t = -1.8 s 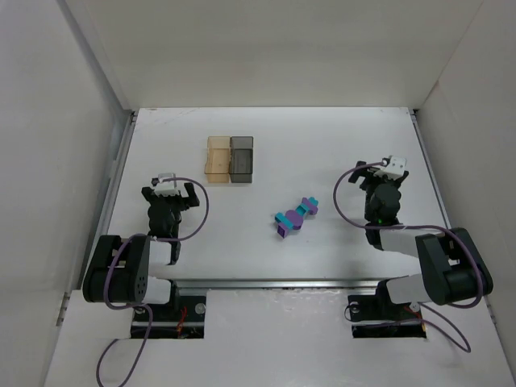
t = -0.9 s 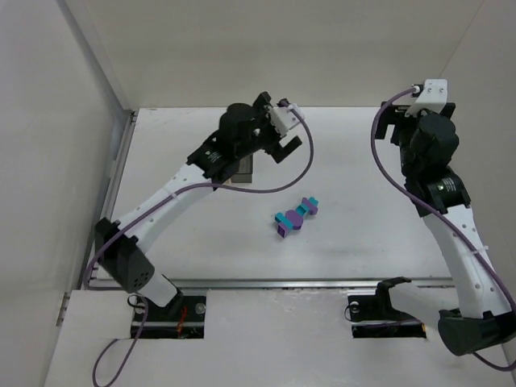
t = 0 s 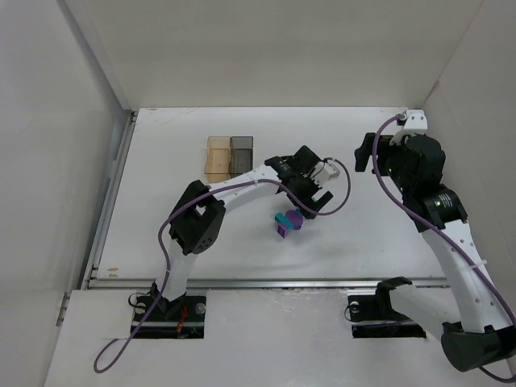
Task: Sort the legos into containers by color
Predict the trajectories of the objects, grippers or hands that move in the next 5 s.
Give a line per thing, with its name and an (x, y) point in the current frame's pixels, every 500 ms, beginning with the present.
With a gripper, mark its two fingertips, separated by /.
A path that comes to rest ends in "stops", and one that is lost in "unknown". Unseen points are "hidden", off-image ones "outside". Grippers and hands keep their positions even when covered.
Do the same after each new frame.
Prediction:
small teal lego brick: hidden hidden hidden hidden hidden hidden hidden (288, 159) (260, 147) (245, 159) (244, 166)
rounded oblong purple lego brick: hidden hidden (308, 204) hidden (280, 157) (280, 156) (280, 157) (265, 179) (240, 186) hidden (240, 184)
long teal lego brick: (284, 221) (284, 221) (278, 214) hidden hidden hidden hidden (231, 202) (213, 215) (203, 218) hidden
angular purple lego brick: (282, 230) (282, 230) (275, 221) hidden hidden hidden hidden (228, 207) (210, 220) (199, 225) (208, 219)
robot's left gripper: (299, 198)/(315, 218) (298, 203)/(308, 216) (299, 208)/(304, 214) (276, 167)/(280, 177) (272, 170)/(276, 180) (272, 168)/(277, 178) (271, 167)/(275, 177) (256, 179)/(262, 188) (226, 191)/(234, 196) (207, 191)/(216, 195) (220, 190)/(228, 196)
robot's right gripper: (357, 150)/(388, 150) (349, 152)/(379, 151) (345, 147)/(375, 145) (329, 128)/(355, 116) (282, 167)/(288, 154) (280, 164)/(287, 156) (284, 164)/(287, 161) (285, 160)/(290, 158) (255, 144)/(262, 145) (237, 150)/(250, 154) (234, 153)/(247, 152)

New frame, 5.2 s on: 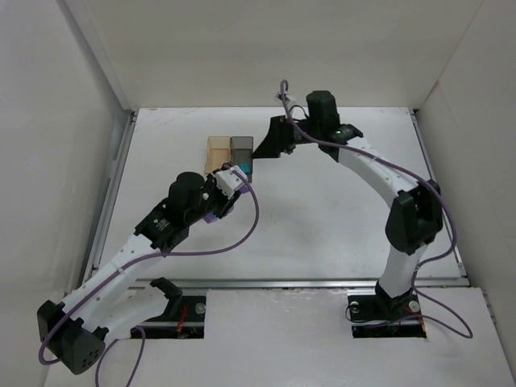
rounded oblong purple lego brick: (240, 184) (253, 174) (256, 177) (260, 172) (252, 131) (220, 153) hidden (212, 168) stops
angular purple lego brick: (210, 217) (219, 202) (218, 202) (221, 200) (205, 215) hidden hidden (209, 207) hidden hidden hidden
robot's left gripper: (231, 187)/(237, 194) (246, 175)/(252, 183) (245, 176)/(250, 184) (246, 173)/(251, 181) (221, 183)/(229, 189) (190, 175)/(200, 178) (196, 176)/(206, 179) (233, 176)/(240, 184) (253, 173)/(258, 183) stops
robot's right gripper: (251, 156)/(260, 152) (248, 181)/(253, 171) (248, 178)/(250, 175) (253, 171)/(256, 170) (246, 131)/(252, 134) (214, 155)/(220, 159) (207, 146)/(223, 154) (267, 139)/(279, 133) (255, 169)/(265, 163) (254, 169)/(263, 163) (256, 165)/(265, 161)

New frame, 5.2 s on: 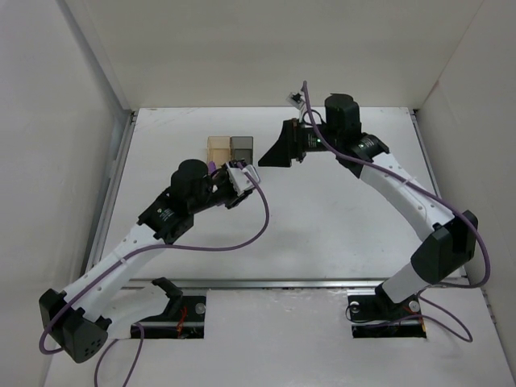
teal oval lego brick with printed picture: (254, 176) hidden hidden hidden hidden hidden hidden hidden (248, 154) (247, 148) (244, 153)
robot's left gripper: (251, 176)/(255, 185) (250, 173)/(255, 182) (249, 170)/(255, 179) (249, 170)/(254, 179) (243, 160)/(261, 189) (237, 170)/(254, 200) (240, 173)/(253, 195) (240, 175)/(251, 193) (231, 190)/(242, 207) (225, 191)/(237, 207) (224, 190)/(236, 206)
robot's right gripper: (259, 162)/(266, 157) (245, 176)/(252, 169) (244, 178)/(253, 173) (244, 178)/(249, 176) (243, 179)/(248, 177) (250, 172)/(256, 172) (249, 174)/(255, 173) (249, 173)/(255, 173) (250, 144)/(258, 147) (243, 147)/(253, 152) (237, 144)/(251, 151)

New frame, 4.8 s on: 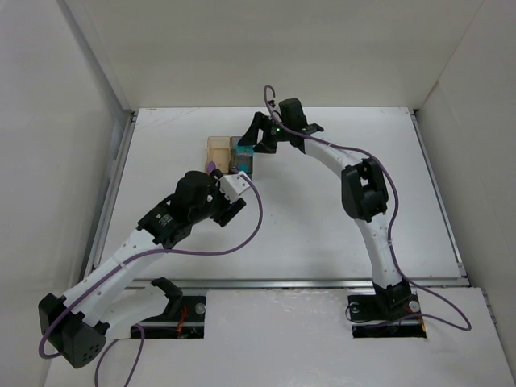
teal oval lego brick with printed picture: (245, 150) (243, 159) stops
robot's left gripper: (224, 190)/(236, 206) (225, 190)/(237, 206) (241, 172)/(250, 192) (248, 167)/(256, 187) (246, 166)/(255, 187) (233, 161)/(249, 193) (233, 163)/(249, 194) (225, 161)/(243, 190) (226, 169)/(244, 199) (231, 175)/(243, 193) (233, 176)/(243, 191)
robot's right gripper: (238, 144)/(251, 150) (238, 142)/(251, 145) (261, 166)/(267, 154) (247, 183)/(255, 176) (242, 180)/(245, 178) (246, 174)/(249, 173) (247, 174)/(250, 173) (247, 172)/(251, 171) stops

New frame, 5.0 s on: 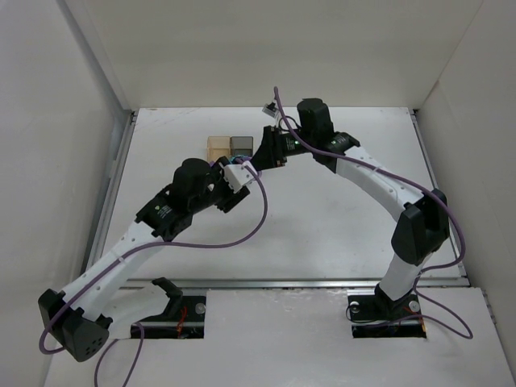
round purple lego brick: (251, 169) (251, 172) (252, 174) (257, 169) (262, 149) (230, 150) (218, 151) (215, 154) stops
long teal lego brick: (238, 168) hidden hidden hidden hidden (185, 171) (185, 172) (203, 171) (230, 170) (246, 168) (246, 165)
robot's left gripper: (233, 176)/(243, 191) (234, 179)/(240, 187) (236, 182)/(241, 190) (236, 186)/(242, 194) (224, 191)/(231, 198) (186, 181)/(195, 185) (186, 181)/(195, 185) (203, 183)/(211, 189) (241, 176)/(246, 185) (244, 178)/(248, 188) (239, 175)/(244, 184)
robot's right gripper: (245, 169)/(248, 169) (244, 171)/(247, 171) (247, 172)/(250, 172) (252, 168)/(255, 168) (258, 146)/(262, 147) (216, 145)/(222, 148) (209, 139)/(225, 146) (220, 148)/(235, 147) (252, 169)/(256, 155) (248, 172)/(250, 168) (245, 171)/(246, 169)

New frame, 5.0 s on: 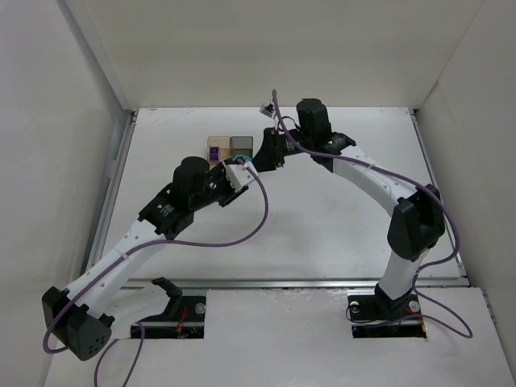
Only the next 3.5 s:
long teal lego brick: (246, 165) hidden (244, 162) (254, 133) (239, 167) (238, 172) stops
angular purple lego brick: hidden hidden hidden (221, 174) (224, 164) (222, 156) (218, 164) (218, 168)
robot's left gripper: (239, 175)/(244, 184) (238, 172)/(243, 180) (235, 171)/(241, 180) (221, 194)/(227, 201) (213, 193)/(220, 199) (214, 165)/(222, 169) (219, 161)/(227, 164) (209, 153)/(231, 160)
robot's right gripper: (245, 171)/(246, 169) (240, 173)/(241, 170) (240, 167)/(242, 166) (252, 133)/(258, 136) (228, 155)/(244, 163) (236, 120)/(252, 126) (260, 113)/(276, 119) (261, 114)/(276, 120)

